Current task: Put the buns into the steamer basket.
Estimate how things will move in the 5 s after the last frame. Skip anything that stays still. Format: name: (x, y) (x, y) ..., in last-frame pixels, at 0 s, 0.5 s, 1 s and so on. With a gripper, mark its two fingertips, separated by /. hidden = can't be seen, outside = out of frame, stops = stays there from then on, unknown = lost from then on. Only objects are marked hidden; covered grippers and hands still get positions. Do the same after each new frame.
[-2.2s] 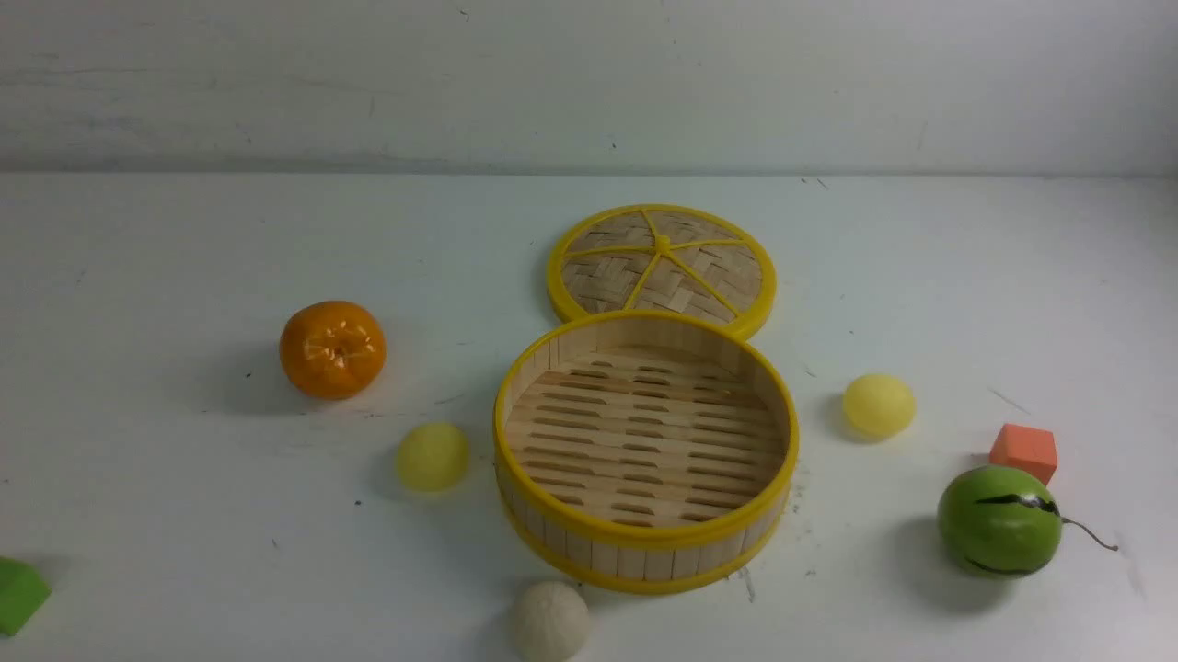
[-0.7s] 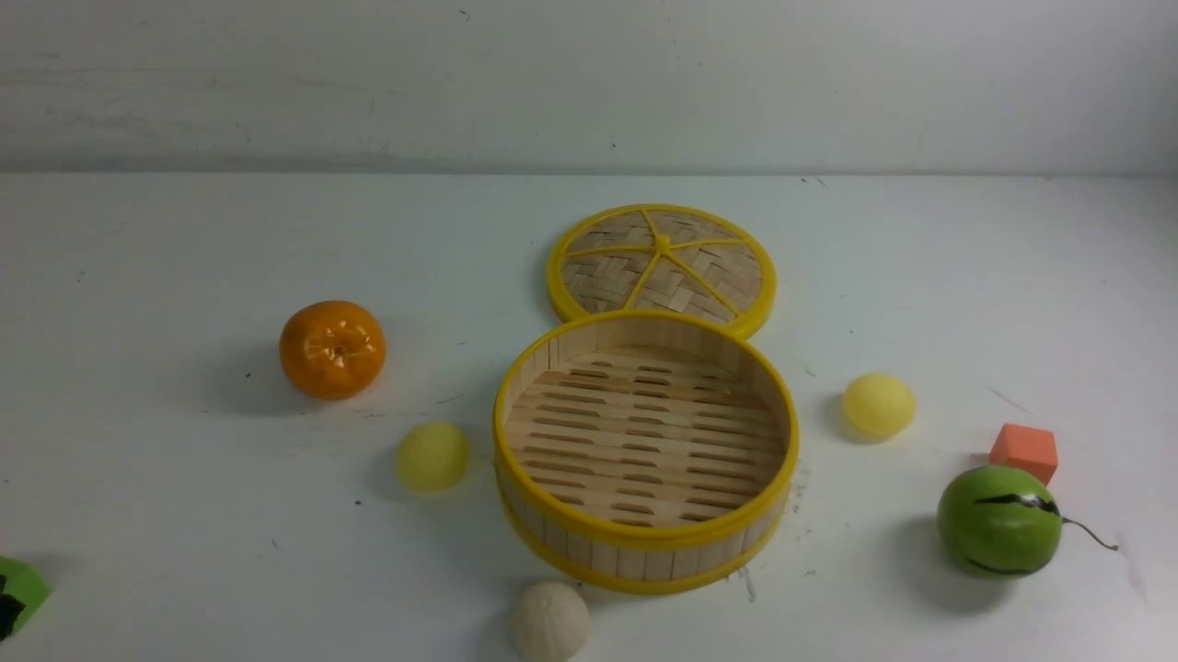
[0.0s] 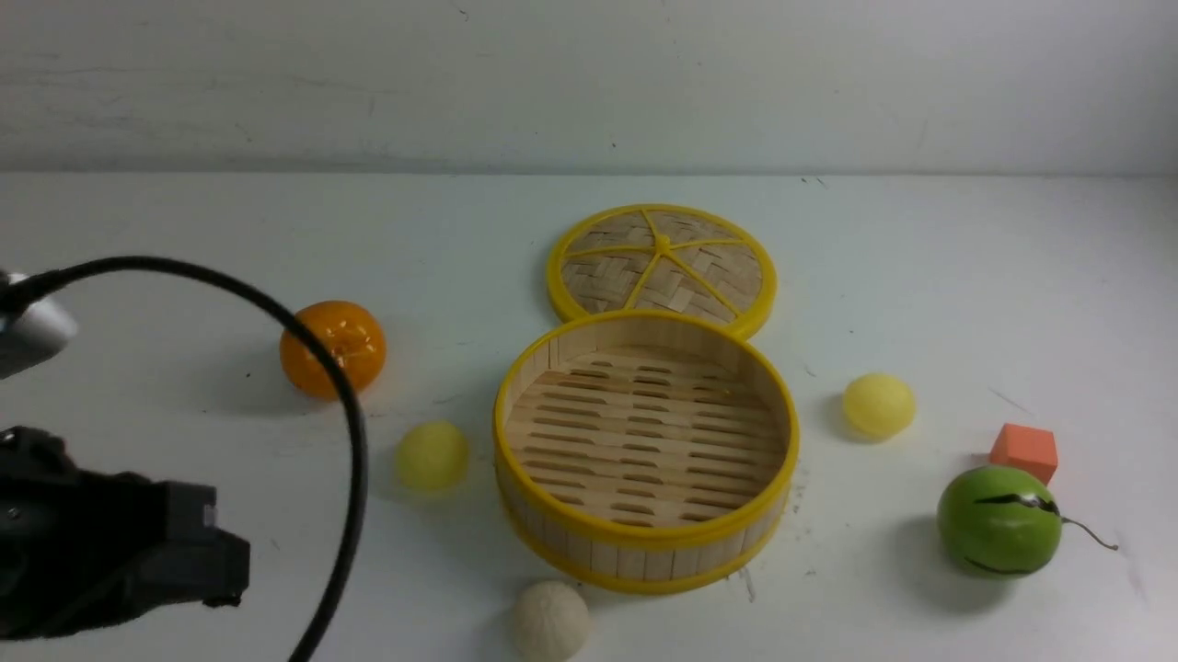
yellow bun: (433, 456) (433, 456) (433, 456) (433, 456) (431, 425) (429, 373) (532, 394) (560, 397) stops
robot's left gripper: (221, 566)/(221, 566) (424, 510)/(424, 510) (440, 414)/(449, 415) (433, 417)/(464, 424) (435, 433)/(462, 440) (447, 354)/(448, 354) (599, 357)/(600, 357) (558, 323)/(608, 337) (521, 528)/(521, 528) (563, 599)/(597, 614) (568, 556)/(604, 574)

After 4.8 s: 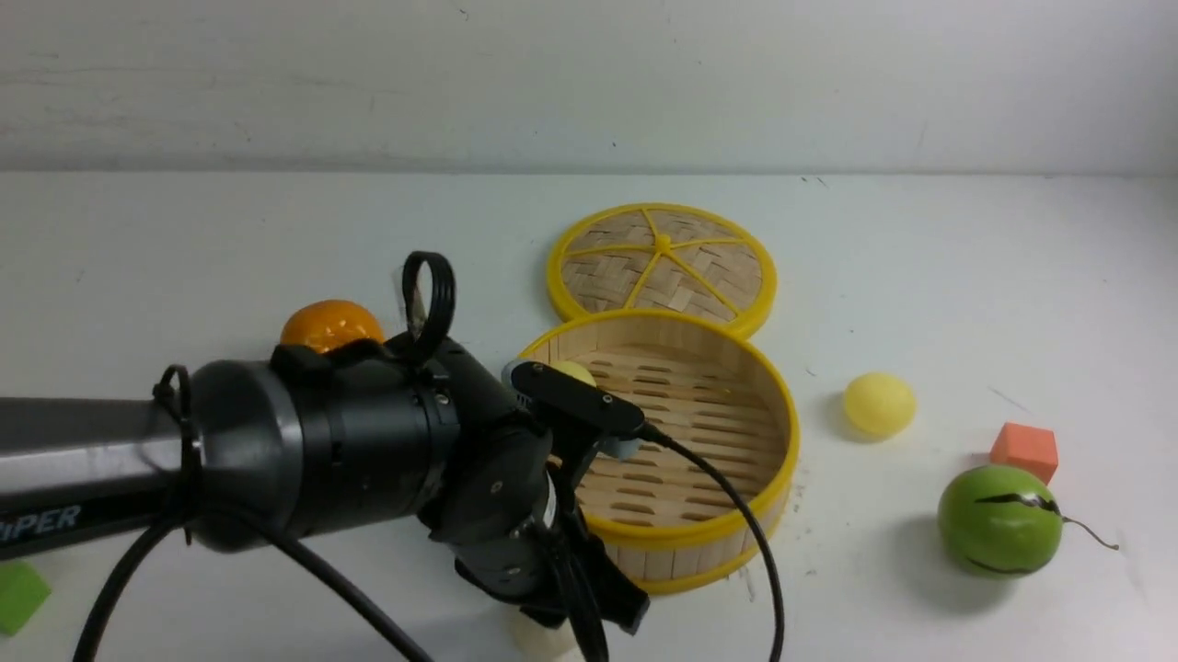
white bun: (550, 622) (550, 625) (550, 627) (531, 634) (536, 605) (615, 517) (650, 475) stops
robot's left gripper: (560, 581)/(596, 599) (561, 584)/(597, 601) (560, 587)/(597, 604) (566, 604)/(586, 614) (569, 510)/(569, 510) (687, 452)/(687, 452) (658, 424)/(710, 440) (613, 253)/(613, 253) (409, 583)/(409, 583) (325, 650)/(326, 650) (326, 652)/(326, 652)
robot's right gripper: outside outside outside outside outside outside outside outside outside outside (1054, 442)/(1083, 444)

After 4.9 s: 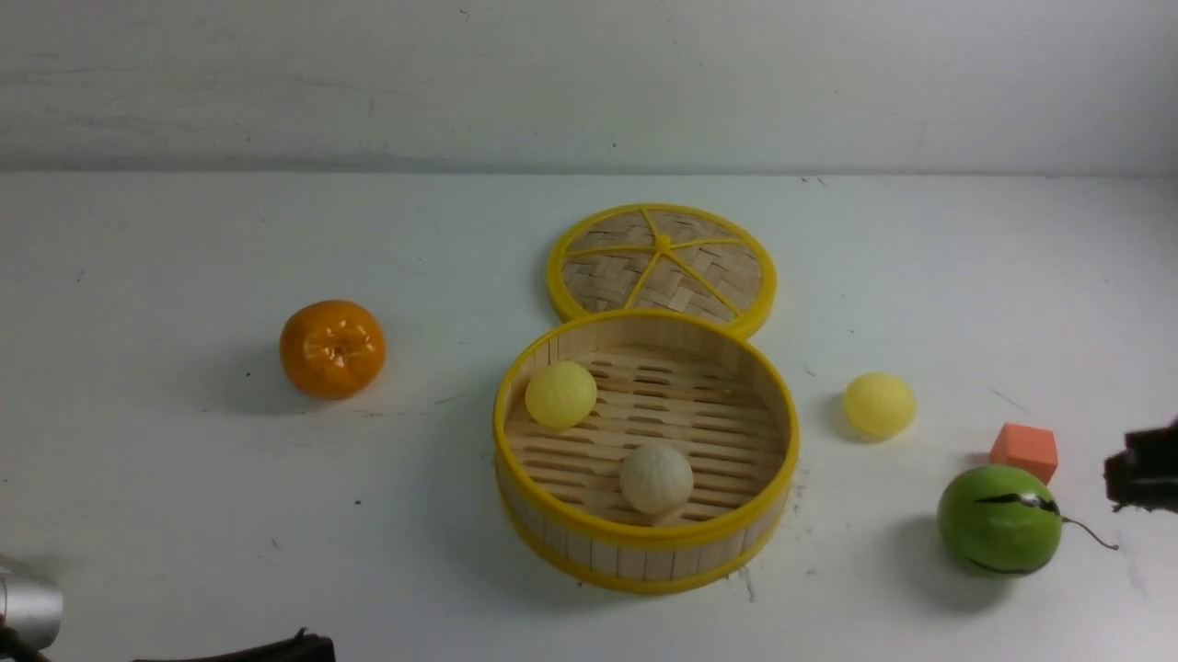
yellow bun: (878, 405) (878, 405) (880, 402) (884, 397) (888, 392) (773, 373) (694, 383) (689, 396) stops
robot's right gripper: (1116, 481)/(1148, 482) (883, 391)/(906, 392) (866, 373)/(907, 373) (861, 393)/(896, 392) (876, 395)/(880, 395) (763, 295)/(765, 295) (677, 392)/(689, 391) (760, 286)/(812, 277) (1165, 507)/(1166, 506) outside outside

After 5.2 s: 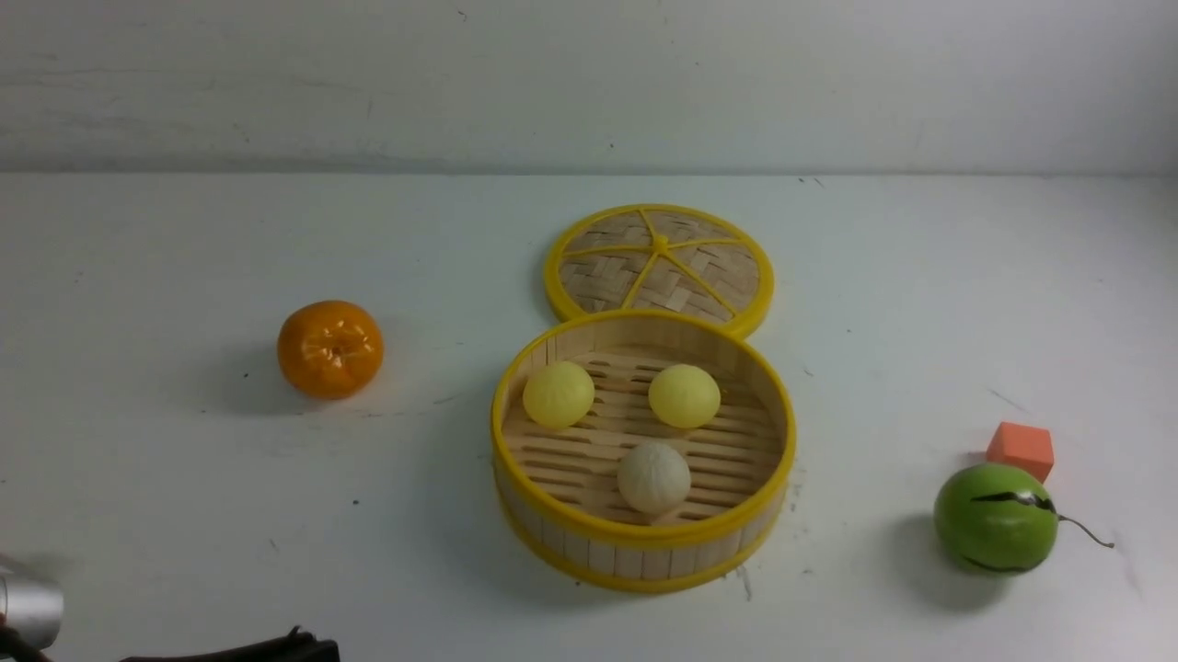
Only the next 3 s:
robot's left gripper: (318, 649)/(334, 655) (320, 654)/(337, 660) (311, 625)/(331, 633) outside outside stops

